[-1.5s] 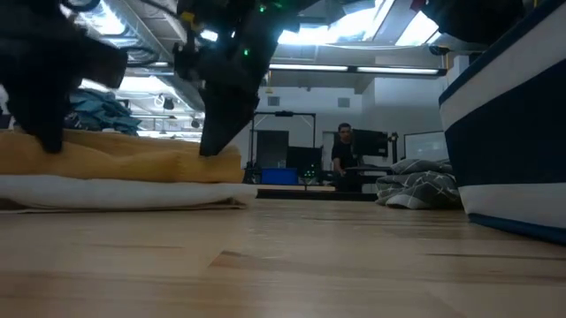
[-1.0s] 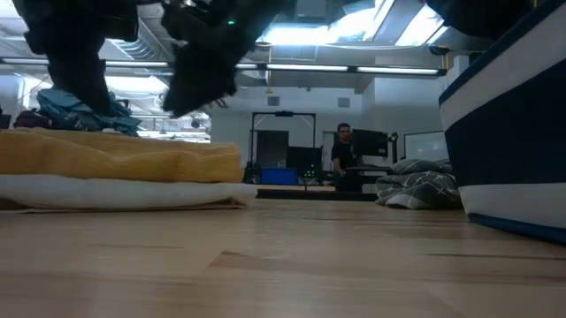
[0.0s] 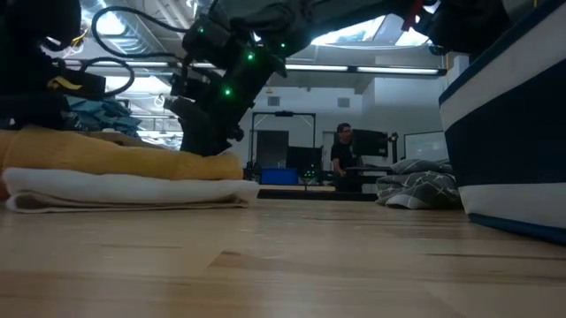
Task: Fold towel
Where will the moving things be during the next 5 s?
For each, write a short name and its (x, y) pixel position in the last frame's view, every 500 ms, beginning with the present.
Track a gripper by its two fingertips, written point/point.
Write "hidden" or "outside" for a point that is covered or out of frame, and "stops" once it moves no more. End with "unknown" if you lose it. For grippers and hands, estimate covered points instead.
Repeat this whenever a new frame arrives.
folded yellow towel: (113, 157) (115, 158) (117, 159) (119, 160) (134, 166) (147, 171) stops
folded white towel: (129, 192) (130, 192) (132, 193) (133, 193) (144, 192) (153, 192) stops
robot's left gripper: (53, 169)/(54, 173) (95, 122)/(95, 119) (140, 83)/(136, 74) (110, 138)/(99, 134) (122, 183)/(117, 187) (137, 174)/(139, 180) (192, 137)/(194, 134) (180, 141)/(180, 135) (168, 151)/(167, 146) stops
robot's right gripper: (179, 169)/(190, 168) (190, 97)/(198, 99) (231, 78)/(235, 82) (290, 84)/(294, 88) (304, 85)/(308, 88) (304, 85)/(307, 88) (305, 62)/(309, 65) (312, 52)/(321, 53) (348, 28)/(359, 33) (422, 3)/(436, 6) (444, 97)/(462, 97)

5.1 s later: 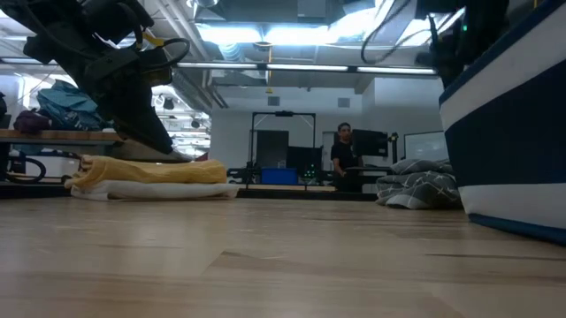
grey checked towel: (426, 185) (426, 185) (426, 185) (405, 183) (354, 165) (301, 131) (304, 125) stops
robot's left gripper: (168, 151)/(167, 145) (168, 151)/(167, 145) (168, 152)/(167, 146) (168, 152)/(167, 147) (166, 154)/(165, 149) (175, 146)/(175, 139) (222, 75)/(224, 61) (238, 106)/(243, 90) (264, 127)/(270, 105) (278, 118)/(285, 98) (280, 114)/(280, 113)
robot's right gripper: (448, 111)/(467, 111) (441, 142)/(462, 143) (443, 165)/(464, 166) (417, 173)/(419, 173) (342, 123)/(343, 123) (318, 31)/(318, 31) (319, 21)/(319, 21) (317, 21)/(317, 22) stops

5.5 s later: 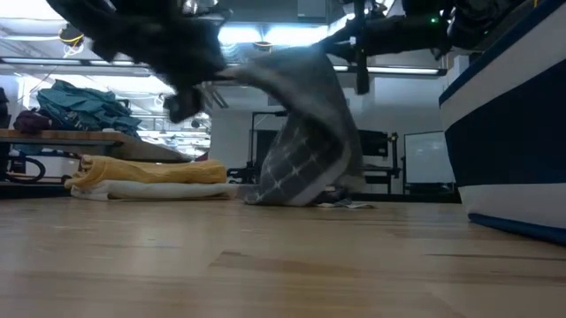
grey checked towel: (306, 132) (210, 165) (159, 169) (158, 169) (158, 170) (159, 170) (158, 172) (167, 164) (214, 116) (239, 87) (251, 79)
robot's left gripper: (226, 76)/(226, 75) (86, 64)/(86, 64) outside outside outside outside outside outside (95, 15)/(95, 15) outside outside
robot's right gripper: (309, 47)/(309, 47) (310, 64)/(314, 83) (294, 106)/(305, 131) (257, 141)/(273, 161) (265, 155)/(282, 175) (254, 162)/(270, 185) (243, 142)/(251, 159) (240, 123)/(241, 125) (267, 35)/(267, 36) outside outside

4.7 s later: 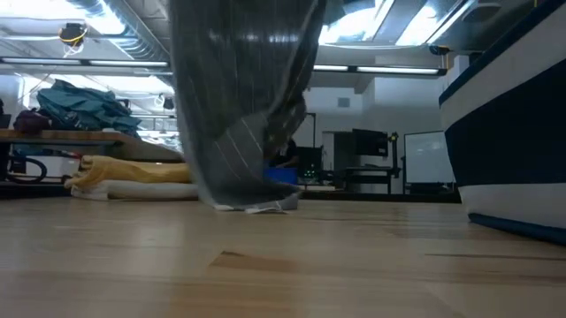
grey checked towel: (242, 79) (256, 79) (275, 79) (272, 79) (260, 79) (243, 77) (226, 75) (226, 72) (231, 76) (238, 81) (228, 77)

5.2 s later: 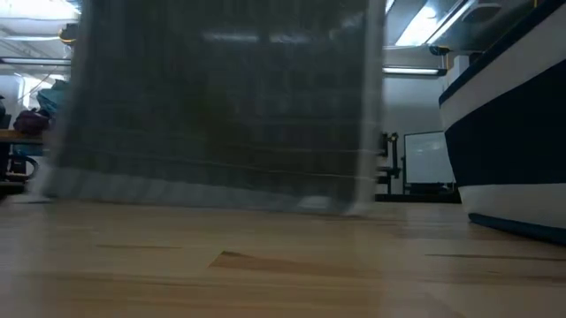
grey checked towel: (221, 75) (234, 88) (239, 106) (272, 133) (270, 137) (259, 134) (248, 131) (243, 130) (263, 141) (284, 152) (296, 168)
robot's left gripper: outside outside outside outside outside outside outside outside outside (60, 83)/(60, 83) (74, 131)/(74, 131)
robot's right gripper: outside outside outside outside outside outside outside outside outside (409, 41)/(409, 41) (401, 79)/(401, 79)

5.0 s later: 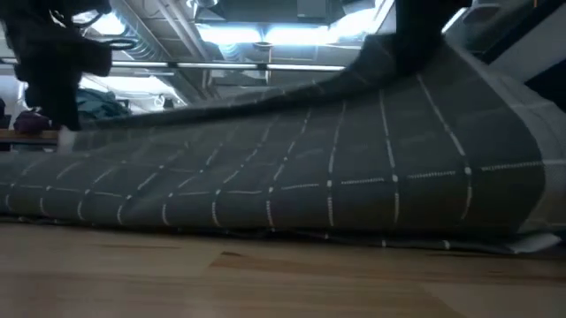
grey checked towel: (296, 168) (283, 179) (265, 204) (261, 209) (261, 209) (261, 209) (261, 210) (253, 209) (241, 207) stops
robot's left gripper: (74, 131)/(74, 131) (93, 134)/(93, 134) (97, 133)/(101, 131) (96, 123)/(97, 115) (46, 143)/(43, 136) (23, 166)/(20, 159) (27, 184)/(24, 180) (29, 187)/(26, 183) (29, 187)/(26, 183) (28, 190)/(24, 187) (21, 203)/(17, 200)
robot's right gripper: (401, 79)/(401, 79) (402, 105)/(403, 104) (403, 110)/(408, 105) (387, 121)/(390, 120) (404, 198)/(402, 186) (421, 214)/(416, 199) (408, 214)/(404, 197) (410, 235)/(406, 215) (396, 228)/(395, 222) (402, 227)/(401, 222) (396, 231)/(397, 212)

